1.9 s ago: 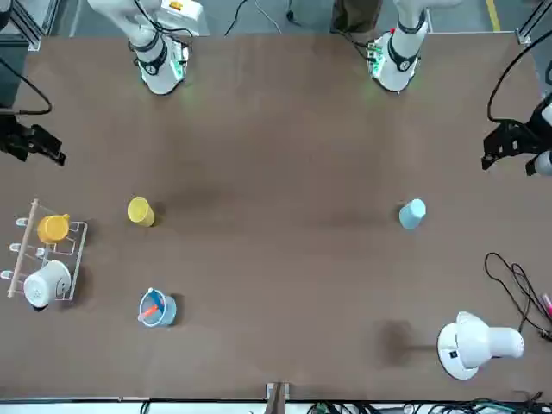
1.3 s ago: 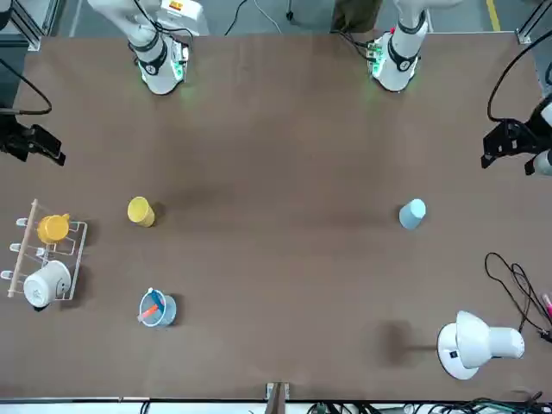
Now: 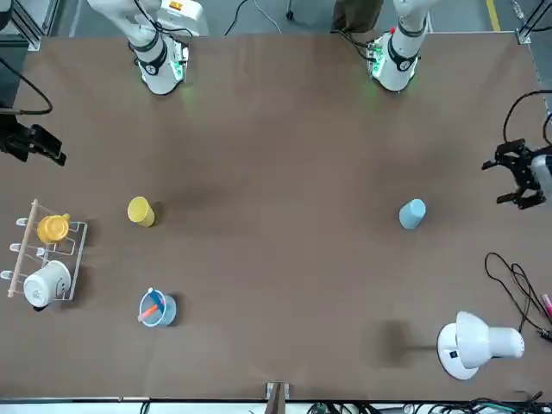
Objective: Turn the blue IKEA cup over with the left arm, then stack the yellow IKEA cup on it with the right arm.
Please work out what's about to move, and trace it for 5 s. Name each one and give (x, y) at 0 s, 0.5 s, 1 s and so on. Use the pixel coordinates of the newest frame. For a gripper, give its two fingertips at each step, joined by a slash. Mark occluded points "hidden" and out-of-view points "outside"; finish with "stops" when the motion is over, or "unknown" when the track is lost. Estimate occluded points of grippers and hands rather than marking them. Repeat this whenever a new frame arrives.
blue cup: (412, 214) (412, 214) (412, 214) (412, 214) (412, 215) (411, 216) (411, 216) (411, 216) (416, 222) (397, 214) (375, 207)
left gripper: (64, 164)/(24, 160) (64, 165)/(24, 160) (65, 165)/(26, 161) (66, 165)/(28, 161) (66, 165)/(28, 162) (66, 166)/(28, 162) (66, 166)/(28, 162) (66, 166)/(28, 162) (66, 166)/(28, 162) (70, 167)/(32, 163) (79, 174)/(42, 172)
right gripper: (482, 168)/(497, 202) (461, 182)/(467, 219) (442, 185)/(446, 220) (428, 189)/(429, 223) (420, 195)/(420, 229) (413, 201)/(411, 236) (406, 205)/(405, 234) (405, 207)/(405, 232) (411, 212)/(410, 237) (395, 204)/(394, 231) (375, 197)/(373, 224)

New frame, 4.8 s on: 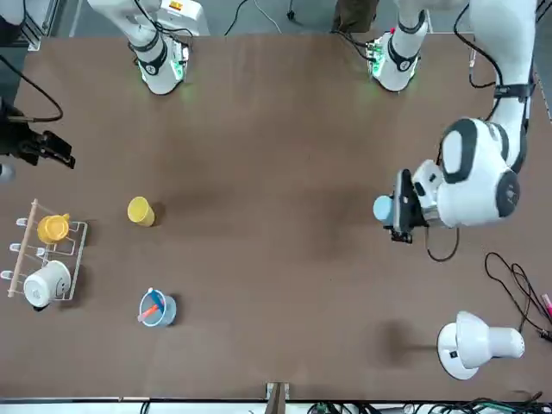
blue cup: (386, 210) (359, 204) (332, 198) (305, 192) (296, 185) (291, 184) (289, 184) (288, 184) stops
yellow cup: (141, 211) (141, 211) (141, 211) (141, 211) (141, 211) (141, 211) (141, 211) (141, 211) (141, 211) (141, 217) (145, 224)
left gripper: (72, 167)/(34, 164) (88, 184)/(53, 184) (103, 201)/(72, 204) (118, 218)/(91, 223) (131, 217)/(114, 219) (137, 215)/(126, 216) (138, 214)/(129, 216) (139, 214)/(130, 217) (139, 213)/(132, 218) (138, 219)/(131, 223) (140, 225)/(135, 229)
right gripper: (386, 199)/(385, 227) (360, 193)/(356, 219) (335, 187)/(327, 211) (310, 181)/(298, 204) (301, 174)/(287, 195) (296, 173)/(282, 193) (294, 173)/(280, 193) (293, 173)/(279, 193) (292, 173)/(278, 193) (293, 173)/(275, 193) (295, 168)/(274, 190)

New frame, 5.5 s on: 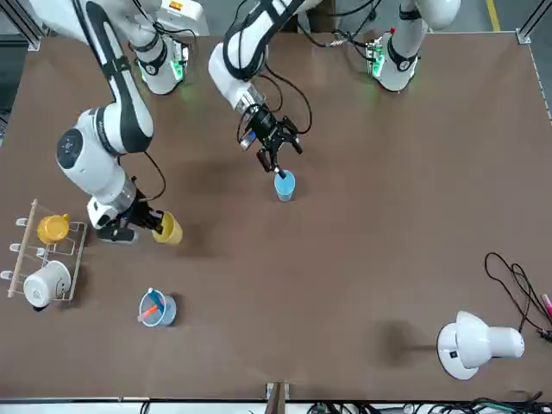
yellow cup: (167, 229) (210, 215) (254, 202) (271, 189) (278, 182) (285, 175) (285, 182) stops
left gripper: (161, 228)/(157, 233) (206, 216)/(201, 221) (254, 197)/(248, 204) (273, 180)/(267, 189) (280, 174)/(274, 182) (288, 167)/(282, 175) (288, 175)/(281, 182) (288, 177)/(277, 186) (225, 223)/(201, 231) (154, 229)/(125, 231) (84, 235)/(48, 231)
right gripper: (300, 152)/(283, 177) (350, 164)/(339, 191) (440, 179)/(429, 191) (462, 144)/(501, 165) (485, 146)/(526, 154) (507, 148)/(550, 144) (492, 160)/(535, 157) (479, 170)/(521, 168) (481, 175)/(524, 173) stops

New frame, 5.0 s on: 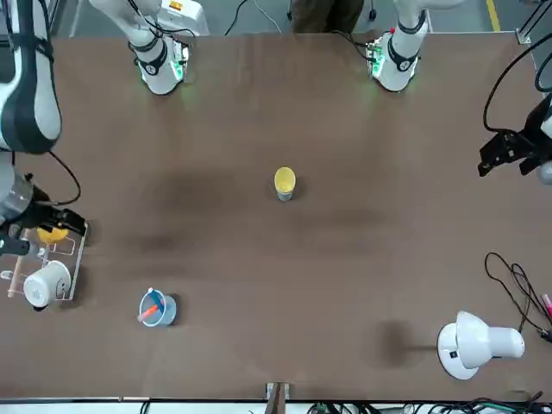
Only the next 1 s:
left gripper: (84, 235)/(48, 231) (85, 196)/(47, 190) (79, 177)/(40, 169)

